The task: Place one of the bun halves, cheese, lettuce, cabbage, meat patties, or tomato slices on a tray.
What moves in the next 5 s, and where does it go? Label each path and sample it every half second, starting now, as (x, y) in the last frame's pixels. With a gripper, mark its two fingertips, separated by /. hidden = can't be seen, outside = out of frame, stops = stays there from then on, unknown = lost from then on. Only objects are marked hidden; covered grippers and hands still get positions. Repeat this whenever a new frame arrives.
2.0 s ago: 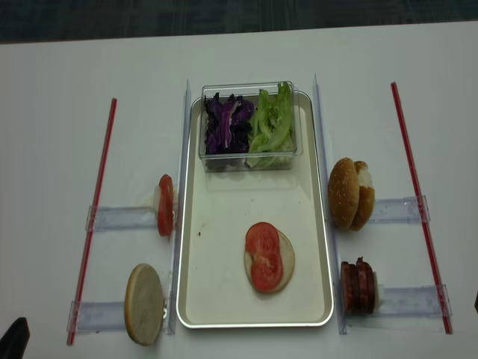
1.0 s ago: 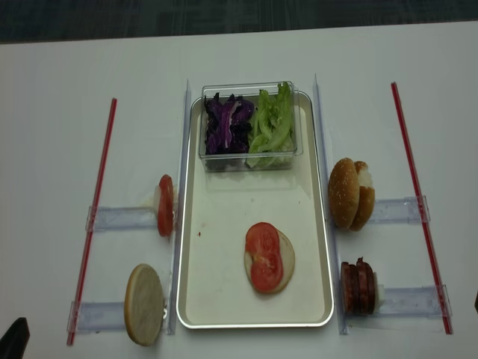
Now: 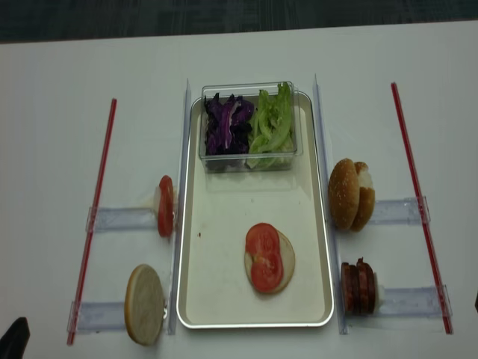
right gripper: outside (468, 301)/(474, 313) (460, 302)/(465, 313) (451, 302)/(457, 313) (443, 303)/(448, 313) (439, 308)/(445, 316) (435, 313)/(442, 321) (431, 315)/(439, 322) (423, 300)/(430, 306) (414, 284)/(421, 291) (408, 282)/(416, 288)

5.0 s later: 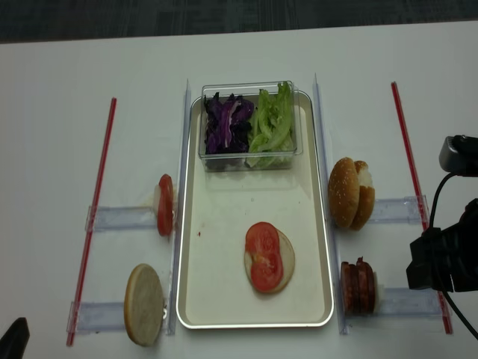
right gripper: (411, 280)/(418, 286) (379, 295)/(388, 300) (341, 295)/(356, 301) (342, 286)/(358, 290) (343, 277)/(360, 279) (345, 277)/(360, 279) (346, 279)/(359, 281) (348, 280)/(358, 281) (348, 278)/(356, 279) (346, 275)/(353, 276) (342, 276)/(350, 277)

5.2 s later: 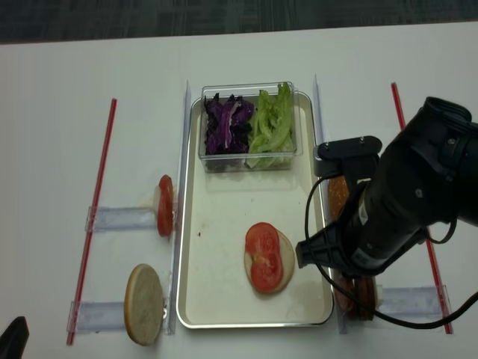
round meat patty slice: (345, 289) (340, 286) (322, 277) (306, 263) (295, 253) (274, 266) (261, 273) (256, 266) (257, 256) (261, 251) (261, 257)
right gripper: (341, 276)/(348, 277) (336, 273)/(343, 275) (319, 264)/(326, 267) (305, 250)/(312, 253) (294, 240)/(301, 244) (273, 253)/(279, 257) (261, 260)/(267, 264) (258, 252)/(263, 257) (261, 241)/(265, 246) (265, 236)/(269, 241) (264, 242)/(268, 248)

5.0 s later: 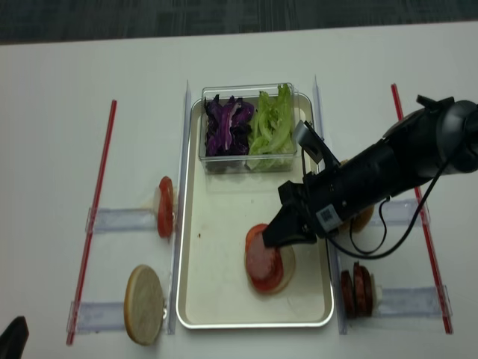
right gripper: (264, 242)/(268, 248) (265, 240)/(269, 245) (265, 240)/(269, 245) (255, 238)/(279, 254) (255, 233)/(287, 253) (261, 227)/(293, 244) (265, 227)/(297, 241) (281, 235)/(312, 242) (304, 246)/(335, 246) (329, 252)/(358, 254) (358, 255)/(382, 265)

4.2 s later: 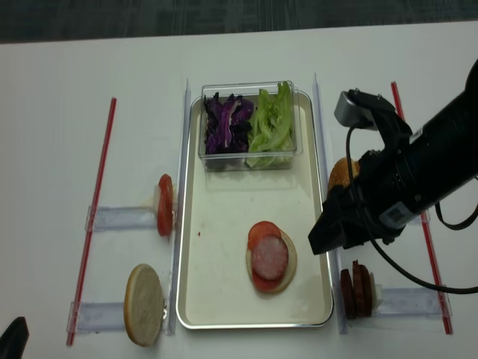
right gripper: (312, 250)/(344, 248) (341, 253)/(368, 258) (370, 256)/(391, 269) (395, 260)/(412, 279) (406, 268)/(422, 287) (417, 275)/(431, 295) (430, 282)/(443, 301) (450, 290)/(466, 297) (466, 302)/(476, 310) (473, 285)/(476, 320) outside

